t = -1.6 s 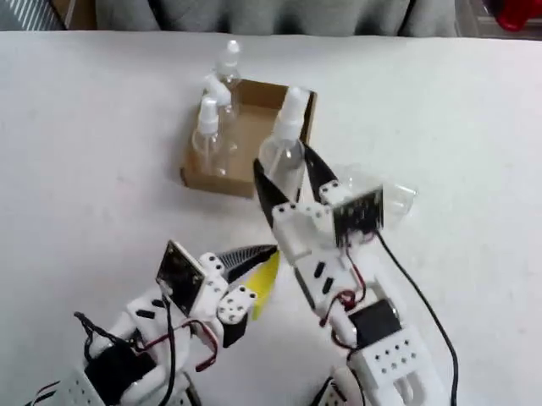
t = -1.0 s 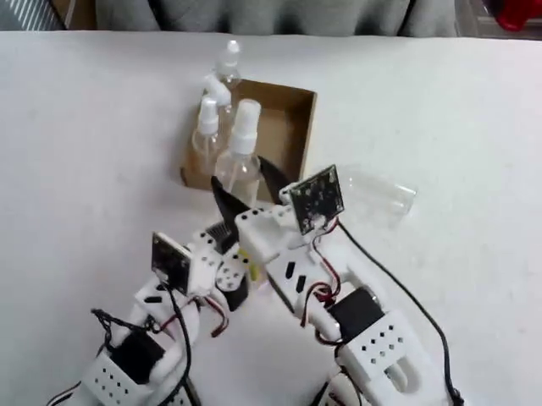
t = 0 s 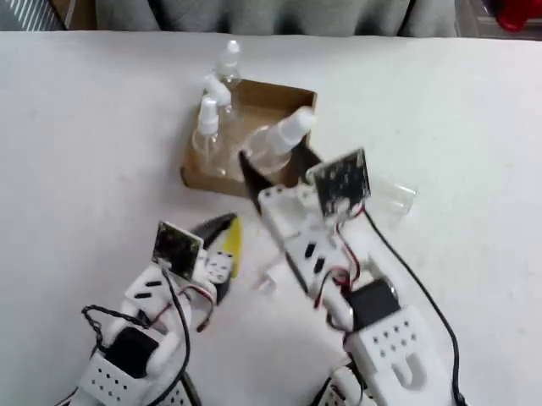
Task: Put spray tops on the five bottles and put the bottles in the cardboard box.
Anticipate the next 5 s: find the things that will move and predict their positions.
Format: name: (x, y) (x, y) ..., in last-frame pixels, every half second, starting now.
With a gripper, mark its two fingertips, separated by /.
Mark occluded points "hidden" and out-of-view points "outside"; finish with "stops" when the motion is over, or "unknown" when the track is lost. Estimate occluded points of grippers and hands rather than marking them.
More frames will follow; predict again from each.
clear bottle with white spray top: (271, 148) (288, 120) (303, 95) (302, 89) (300, 94) stops
left gripper: (235, 214)/(238, 217) (188, 217)/(192, 219) (151, 220)/(156, 221) stops
right gripper: (241, 151)/(293, 137) (264, 124)/(307, 114) (282, 100)/(318, 93) (280, 93)/(316, 88) (277, 98)/(313, 92) (275, 102)/(311, 94) stops

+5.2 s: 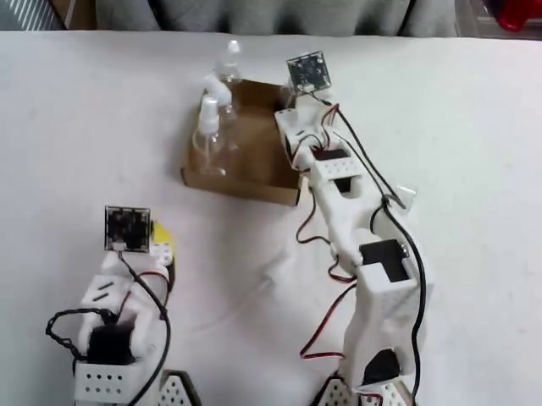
clear plastic bottle: (373, 191) (373, 191) (373, 191) (373, 191) (373, 191) (373, 191) (373, 191) (373, 191) (375, 191) (389, 188) (403, 186)
right gripper: (277, 104)/(312, 96) (276, 102)/(312, 94) (276, 111)/(315, 99) (276, 120)/(318, 104) (278, 126)/(321, 109) (293, 133)/(331, 115) (347, 170)/(378, 147) (361, 188)/(384, 160) (365, 197)/(381, 166) (377, 194)/(391, 164) (389, 191)/(401, 163)

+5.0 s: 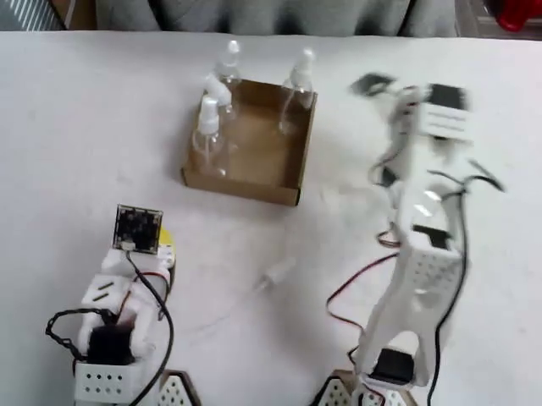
clear plastic bottle: (403, 186) (467, 233) (479, 250) (471, 255) (467, 263) (469, 266) (464, 269) (449, 266) (445, 269) (443, 269) (448, 269)
right gripper: (389, 191)/(401, 163) (454, 238)/(469, 212) (465, 254)/(483, 230) (452, 264)/(473, 239) (447, 272)/(471, 248) (448, 273)/(473, 250) (443, 277)/(468, 254) (430, 275)/(456, 253) (429, 281)/(453, 255) (428, 281)/(452, 255) (432, 281)/(456, 255)

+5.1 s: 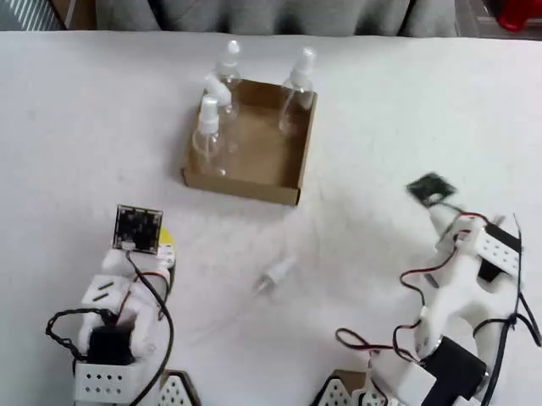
clear plastic bottle: (450, 269) (491, 272) (469, 239) (448, 206) (429, 181) (424, 192) (419, 203) stops
white spray top with tube: (273, 276) (273, 276) (273, 276) (273, 276) (273, 276) (273, 276) (273, 276) (273, 276) (273, 276) (273, 276) (264, 266)
left gripper: (153, 222)/(158, 224) (153, 222)/(158, 224) (154, 225)/(159, 226) (154, 227)/(159, 228) (158, 230)/(163, 232) (177, 236)/(182, 239) (196, 243)/(201, 246) (228, 254)/(239, 265) (262, 266)/(279, 284) (267, 266)/(282, 277) (266, 262)/(274, 271)
right gripper: (433, 281)/(457, 255) (464, 269)/(505, 267) (443, 230)/(488, 231) (422, 190)/(471, 194) (404, 162)/(457, 168) (401, 174)/(450, 182) (398, 187)/(443, 196) (396, 192)/(440, 201) stops

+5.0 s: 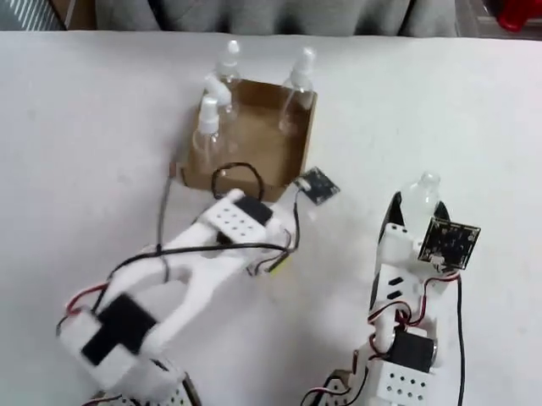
clear plastic bottle: (419, 207) (366, 203) (314, 199) (261, 195) (260, 198) stops
white spray top with tube: (264, 266) (196, 192) (129, 118) (61, 44) (136, 29) (172, 60) (213, 94) (242, 129) (246, 154) (253, 172) (269, 162)
left gripper: (266, 262)/(274, 271) (191, 187)/(211, 188) (117, 111)/(147, 105) (42, 36)/(83, 22) (122, 23)/(151, 9) (156, 48)/(186, 37) (198, 81)/(227, 74) (228, 122)/(259, 118) (230, 145)/(265, 146) (231, 164)/(273, 173) (225, 166)/(269, 184)
right gripper: (398, 192)/(442, 201) (345, 194)/(389, 191) (291, 196)/(335, 182) (238, 198)/(282, 172) (238, 202)/(279, 177) (239, 202)/(280, 177) (240, 202)/(281, 178) (240, 204)/(281, 179) (240, 206)/(279, 180) (240, 207)/(279, 181) (242, 203)/(283, 180)

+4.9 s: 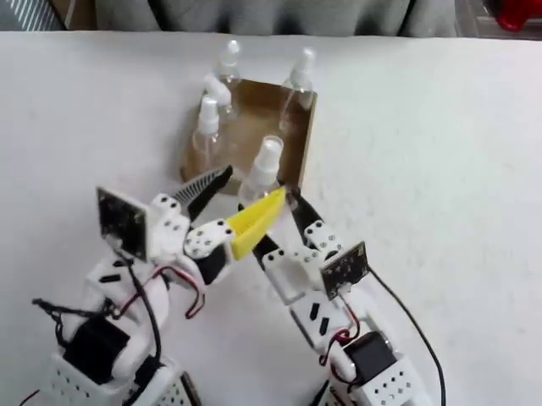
clear plastic bottle: (262, 201) (271, 196) (310, 184) (302, 186) (288, 193) (283, 194) (284, 193) (281, 191) (288, 184) (294, 170) (293, 153)
white spray top with tube: (267, 163) (279, 157) (331, 148) (328, 148) (305, 154) (298, 156) (307, 164) (314, 174) (325, 173) (324, 160) (311, 142)
left gripper: (231, 166)/(285, 187) (198, 165)/(205, 170) (260, 215)/(267, 220) (295, 247)/(299, 252) (285, 242)/(290, 247) (284, 237)/(289, 242) (281, 227)/(287, 232) (275, 218)/(281, 223) (231, 207)/(236, 210) (189, 207)/(195, 209) (168, 218)/(174, 220)
right gripper: (240, 204)/(280, 180) (249, 198)/(292, 178) (295, 175)/(337, 166) (289, 178)/(330, 170) (269, 190)/(310, 180) (264, 194)/(305, 183) (271, 191)/(313, 183) (273, 189)/(317, 184) (282, 183)/(327, 181) (284, 169)/(330, 165) (277, 153)/(323, 143)

